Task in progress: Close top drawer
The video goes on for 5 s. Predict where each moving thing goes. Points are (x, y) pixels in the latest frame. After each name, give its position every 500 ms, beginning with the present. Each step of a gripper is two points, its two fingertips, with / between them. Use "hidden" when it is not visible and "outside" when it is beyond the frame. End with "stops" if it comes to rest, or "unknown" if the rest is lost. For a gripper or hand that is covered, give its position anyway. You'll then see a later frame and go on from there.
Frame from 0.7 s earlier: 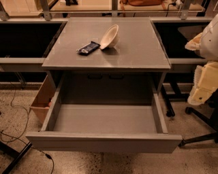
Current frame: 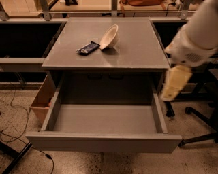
robot gripper with yellow fingers: (167, 100)/(165, 98) (122, 95)/(123, 92) (105, 90)/(107, 89) (102, 87)/(105, 86) (100, 85)/(103, 84) (100, 84)/(102, 83) (99, 83)/(101, 83) (99, 83)/(101, 83) (99, 83)/(102, 82) (106, 81)/(108, 80) (114, 81)/(115, 80)

